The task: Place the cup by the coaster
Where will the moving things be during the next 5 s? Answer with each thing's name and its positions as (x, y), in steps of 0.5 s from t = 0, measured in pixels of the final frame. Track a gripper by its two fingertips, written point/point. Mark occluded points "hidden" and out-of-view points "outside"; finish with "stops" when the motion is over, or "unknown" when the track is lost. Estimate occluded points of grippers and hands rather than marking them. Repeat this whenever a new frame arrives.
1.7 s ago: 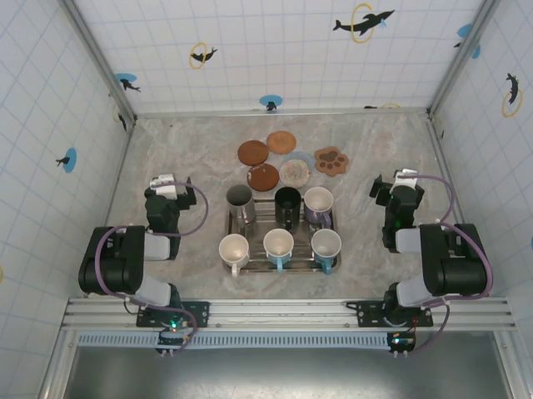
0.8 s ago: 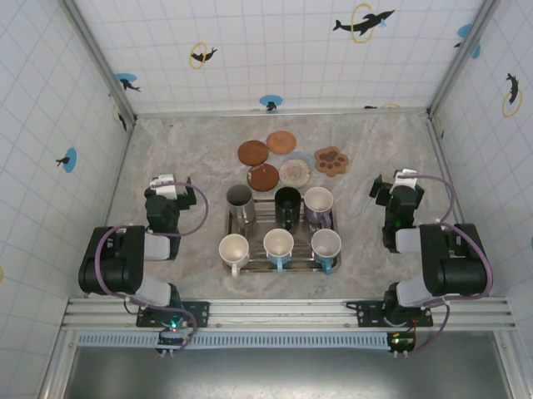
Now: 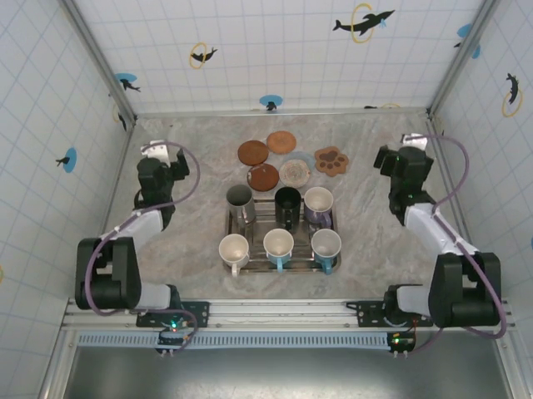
paw-shaped coaster: (331, 161) (331, 161) (331, 161) (331, 161) (331, 161) (335, 164) (343, 169) (355, 174) (361, 174) stops
robot's left gripper: (157, 154)/(181, 151) (188, 146)/(210, 144) (200, 147)/(223, 147) (203, 146)/(226, 148) (206, 146)/(228, 149) (210, 148)/(232, 151) (212, 150)/(234, 153) (215, 148)/(237, 152) (217, 147)/(239, 151) (224, 132)/(246, 136) (238, 124)/(259, 130)
robot's right gripper: (386, 147)/(418, 155) (343, 133)/(369, 132) (315, 148)/(337, 145) (311, 147)/(331, 145) (313, 150)/(333, 148) (317, 151)/(336, 150) (325, 158)/(344, 157) (338, 162)/(357, 163) (346, 161)/(365, 162) (341, 154)/(362, 156) (336, 141)/(359, 145)

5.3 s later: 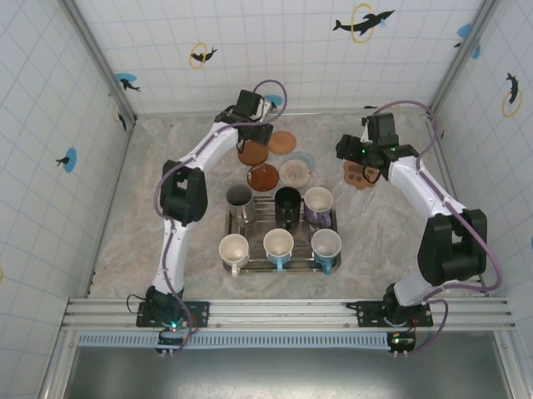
brown wooden coaster: (252, 153) (252, 153) (252, 153) (244, 154) (228, 162) (212, 170) stops
robot's left gripper: (251, 128)/(270, 135) (256, 147)/(273, 154) (254, 145)/(271, 152) (243, 147)/(260, 151) (228, 156)/(246, 158) (210, 165)/(228, 166) (207, 154)/(226, 155) (191, 171)/(210, 165) (199, 181)/(217, 175) (204, 187)/(221, 181) (205, 182)/(222, 176)
robot's right gripper: (337, 147)/(360, 154) (337, 146)/(359, 153) (336, 146)/(357, 153) (335, 146)/(356, 154) (334, 147)/(355, 154) (327, 150)/(348, 157) (317, 143)/(338, 148) (283, 143)/(300, 145) (264, 159)/(280, 160) (266, 166)/(283, 166) (268, 171)/(284, 170)

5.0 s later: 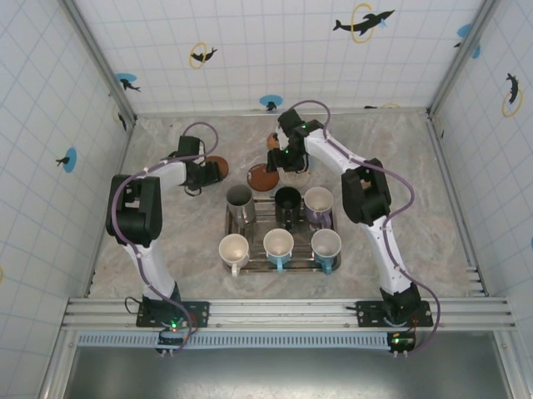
dark reddish-brown coaster: (263, 177) (258, 176) (253, 175) (247, 175) stops
cream woven coaster: (295, 173) (289, 172) (282, 170) (274, 169) stops
light blue coaster: (301, 164) (297, 164) (293, 164) stops
robot's left gripper: (205, 182)/(222, 176) (208, 175)/(224, 168) (213, 175)/(229, 170) (224, 173)/(240, 168) (231, 177)/(246, 172) (231, 177)/(247, 173) (229, 177)/(245, 172) (229, 180)/(245, 176) stops
robot's right gripper: (268, 171)/(284, 170) (266, 175)/(282, 175) (259, 170)/(274, 172) (252, 164)/(266, 168) (255, 157)/(269, 161) (255, 166)/(269, 169) (251, 174)/(265, 177) (247, 176)/(260, 179) (246, 175)/(259, 178) (249, 181)/(263, 184) (245, 176)/(258, 181)

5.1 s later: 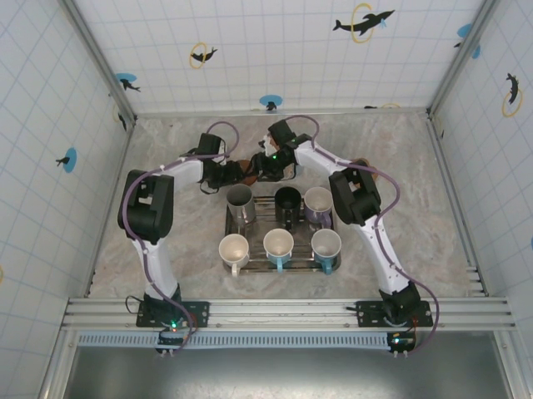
robot's left gripper: (229, 182)/(245, 177) (230, 179)/(245, 174) (231, 178)/(246, 174) (230, 164)/(246, 159) (235, 152)/(249, 149) (263, 141)/(275, 140) (280, 160)/(280, 160) (280, 170)/(280, 170) stops
robot's right gripper: (245, 175)/(258, 180) (245, 171)/(257, 176) (246, 168)/(257, 174) (248, 163)/(259, 169) (269, 138)/(277, 143) (297, 144)/(297, 144) (297, 156)/(297, 156) (292, 162)/(292, 162) (296, 164)/(296, 164) (307, 168)/(307, 168) (310, 167)/(310, 167)

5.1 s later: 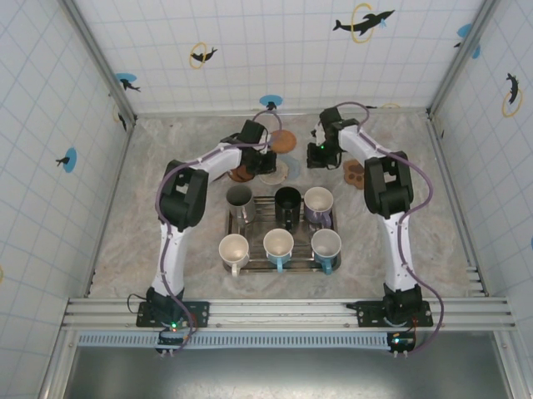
light blue coaster: (286, 168) (286, 168) (286, 168) (291, 167) (301, 166) (310, 166) (311, 166) (305, 167) (300, 167) stops
robot's left gripper: (275, 170)/(275, 170) (273, 166)/(273, 166) (264, 173)/(264, 173) (265, 173)/(265, 173) (267, 172)/(267, 172) (267, 166)/(267, 166) (262, 166)/(262, 166) (262, 164)/(262, 164) (262, 157)/(262, 157) (267, 157)/(267, 157) (276, 165)/(276, 165)
robot's right gripper: (308, 166)/(308, 166) (289, 159)/(289, 159) (291, 166)/(291, 166) (297, 166)/(297, 166) (304, 165)/(304, 165) (318, 166)/(318, 166) (317, 166)/(317, 166) (308, 166)/(308, 166) (304, 165)/(304, 165) (303, 157)/(303, 157) (301, 159)/(301, 159)

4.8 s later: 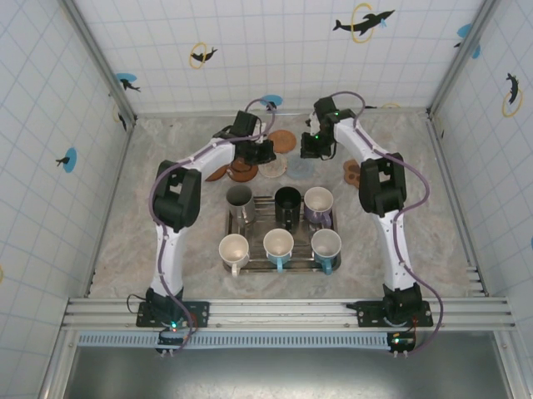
light orange wooden coaster: (281, 142) (281, 142) (281, 142) (281, 142) (281, 142) (281, 142) (281, 142) (281, 142) (284, 141) (297, 140) (307, 140)
robot's left gripper: (275, 158)/(275, 158) (275, 168)/(275, 168) (273, 171)/(273, 171) (271, 172)/(271, 172) (270, 172)/(270, 172) (272, 155)/(272, 155) (269, 135)/(269, 135) (266, 137)/(266, 137) (266, 138)/(266, 138) stops
robot's right gripper: (301, 156)/(301, 156) (302, 165)/(302, 165) (302, 165)/(302, 165) (306, 165)/(306, 165) (306, 165)/(306, 165) (304, 159)/(304, 159) (277, 137)/(277, 137) (274, 136)/(274, 136) (282, 139)/(282, 139) (299, 138)/(299, 138) (316, 139)/(316, 139)

